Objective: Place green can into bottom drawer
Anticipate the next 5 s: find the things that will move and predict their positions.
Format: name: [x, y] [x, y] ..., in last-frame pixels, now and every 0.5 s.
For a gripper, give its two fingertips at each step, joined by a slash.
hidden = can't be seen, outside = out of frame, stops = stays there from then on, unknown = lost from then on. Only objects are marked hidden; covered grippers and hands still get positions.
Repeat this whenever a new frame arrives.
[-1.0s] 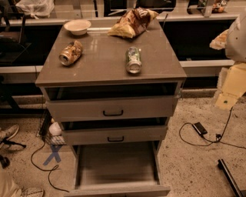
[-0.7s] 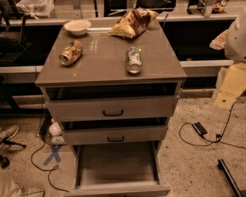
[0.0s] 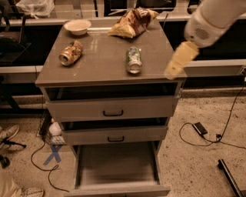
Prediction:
green can: [133, 60] [133, 60] [133, 60] [133, 60] [133, 60] [133, 60] [133, 60] [134, 59] [138, 57] [152, 60] [160, 71]
robot gripper: [168, 77]/[175, 68] [155, 65]/[170, 58] [145, 59]/[167, 51] [134, 56]/[167, 48] [122, 53]/[167, 48] [121, 57]/[162, 52] [120, 60]/[157, 55] [121, 62]/[153, 57] [130, 63]/[149, 57] [143, 65]/[162, 60] [150, 78]/[169, 70]

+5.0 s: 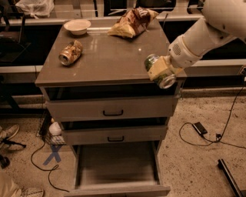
green can: [160, 71] [158, 77] [151, 93] [140, 121] [131, 138] [124, 149] [112, 165] [105, 172] [105, 174] [113, 171] [115, 172]
robot gripper: [150, 78]/[169, 70] [148, 84]/[167, 76] [142, 102]/[159, 91] [133, 130]/[147, 119] [126, 147]/[138, 136] [120, 158]/[131, 147] [108, 174]/[119, 164] [101, 181]/[112, 170] [100, 183]/[111, 172] [108, 178]/[119, 168] [110, 176]/[122, 166]

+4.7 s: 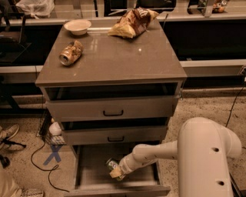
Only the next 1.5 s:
green can: [116, 169] [115, 173] [114, 177] [113, 180]
robot gripper: [111, 176]/[121, 167] [110, 176]/[123, 166] [110, 175]/[124, 164] [110, 175]/[125, 163]

